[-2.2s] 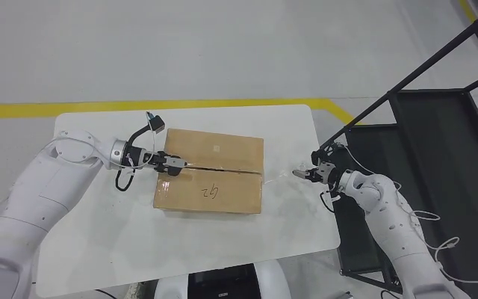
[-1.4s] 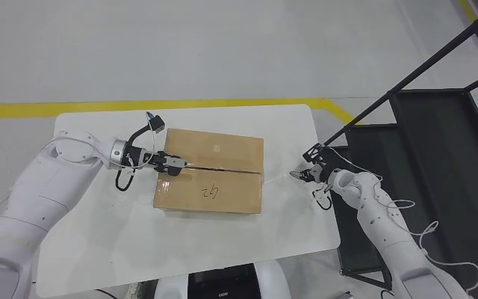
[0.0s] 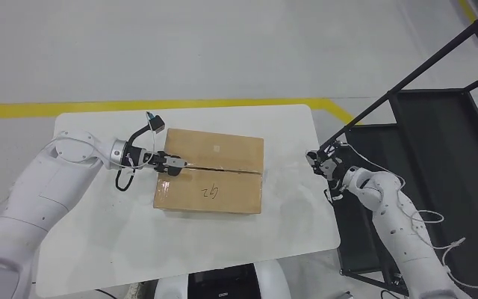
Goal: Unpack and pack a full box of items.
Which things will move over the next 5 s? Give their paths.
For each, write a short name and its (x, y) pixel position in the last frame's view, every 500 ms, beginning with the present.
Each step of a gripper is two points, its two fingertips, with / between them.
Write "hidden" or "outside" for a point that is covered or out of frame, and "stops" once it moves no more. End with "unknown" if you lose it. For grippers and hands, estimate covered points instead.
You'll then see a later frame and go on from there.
brown cardboard box: (210, 173) (210, 173) (210, 173) (210, 173) (210, 173) (211, 175) (211, 175) (208, 177) (210, 179) (222, 181) (232, 183)
clear packing tape strip: (286, 171) (282, 169) (278, 165) (276, 160) (275, 156) (274, 157) (273, 158) (263, 156) (255, 157) (255, 161) (255, 169)
robot's left gripper: (180, 168)/(185, 163) (180, 168)/(185, 163) (182, 169)/(188, 165) (179, 169)/(186, 165) (175, 156)/(181, 155) (173, 160)/(181, 160) (170, 156)/(179, 155) (150, 147)/(160, 146) (161, 160)/(172, 158) (183, 162)/(196, 162) (180, 154)/(190, 151)
robot's right gripper: (305, 157)/(305, 156) (298, 161)/(298, 161) (291, 164)/(290, 164) (279, 157)/(279, 156) (284, 153)/(284, 152) (285, 152)/(285, 152) (283, 147)/(282, 147) (267, 141)/(266, 141) (249, 139)/(249, 138) (250, 143)/(250, 142) (247, 158)/(247, 157)

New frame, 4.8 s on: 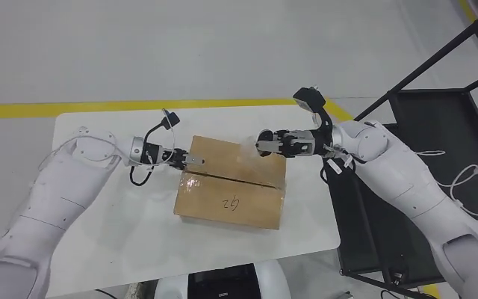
clear packing tape strip: (260, 164) (249, 176) (242, 176) (238, 177) (236, 178) (234, 179) stops
robot's left gripper: (190, 162)/(203, 162) (162, 147)/(170, 144) (155, 152)/(163, 149) (152, 152)/(160, 149) (151, 153)/(159, 150) (151, 154)/(159, 151) (150, 155)/(158, 152) (148, 156)/(155, 153) (145, 158)/(153, 154) (156, 152)/(162, 152) (182, 145)/(189, 160)
robot's right gripper: (256, 146)/(255, 146) (232, 169)/(232, 169) (216, 171)/(216, 171) (210, 173)/(210, 172) (206, 176)/(207, 175) (204, 173)/(204, 173) (195, 183)/(202, 162) (180, 186)/(188, 165) (176, 182)/(186, 162) (208, 178)/(207, 160) (228, 186)/(235, 173)

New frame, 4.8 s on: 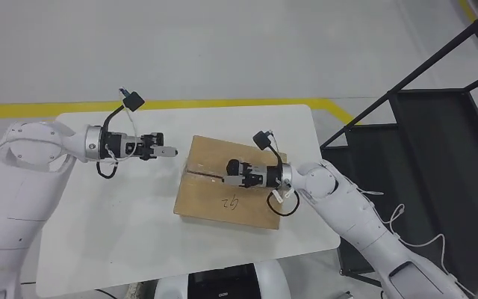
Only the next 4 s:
robot's left gripper: (168, 145)/(175, 153) (195, 150)/(201, 169) (209, 168)/(220, 177) (191, 162)/(203, 164) (182, 164)/(193, 164) (174, 155)/(185, 155) (157, 149)/(165, 148) stops
robot's right gripper: (224, 182)/(227, 168) (236, 187)/(238, 174) (262, 187)/(261, 180) (287, 189)/(281, 185) (289, 189)/(282, 187) (299, 184)/(286, 177) (330, 167)/(305, 146) stops

